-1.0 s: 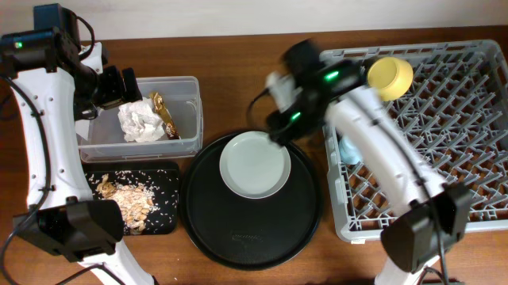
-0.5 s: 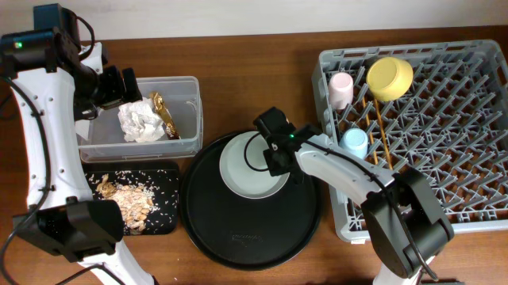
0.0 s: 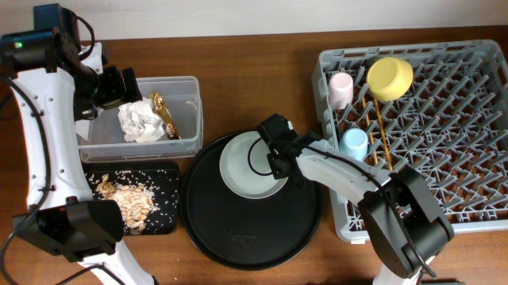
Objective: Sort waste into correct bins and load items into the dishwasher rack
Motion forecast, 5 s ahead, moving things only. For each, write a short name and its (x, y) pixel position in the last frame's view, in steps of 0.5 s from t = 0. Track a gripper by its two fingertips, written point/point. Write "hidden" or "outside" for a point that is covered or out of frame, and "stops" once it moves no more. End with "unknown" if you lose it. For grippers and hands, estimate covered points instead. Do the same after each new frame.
pale grey round plate: (255, 165) (279, 137) (341, 99) (397, 118) (419, 125) stops
robot's left gripper: (101, 113)/(142, 99) (101, 113)/(142, 99) (101, 113)/(142, 99) (101, 113)/(142, 99) (101, 113)/(142, 98) (101, 113)/(142, 99) (101, 113)/(142, 98) (101, 113)/(142, 99) (101, 113)/(142, 99) (101, 113)/(142, 99) (56, 121)/(113, 106)
robot's right gripper: (286, 162)/(292, 160) (283, 156)/(283, 156) (470, 89)/(470, 89) (454, 96)/(454, 96) (415, 107)/(438, 96) (326, 99)/(365, 90) (327, 96)/(367, 87) (417, 202)/(488, 189) (354, 171)/(397, 164) (350, 175)/(391, 169) (350, 175)/(391, 169)

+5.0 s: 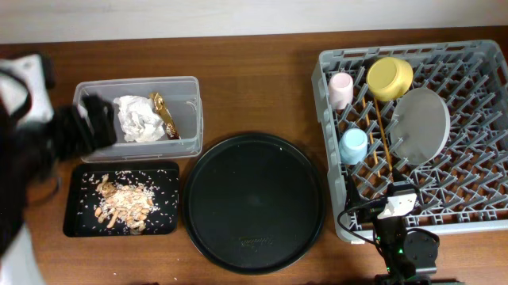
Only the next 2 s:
robot's left gripper: (56, 121)/(113, 106) (115, 164)/(163, 164) (133, 181)/(176, 182) stops

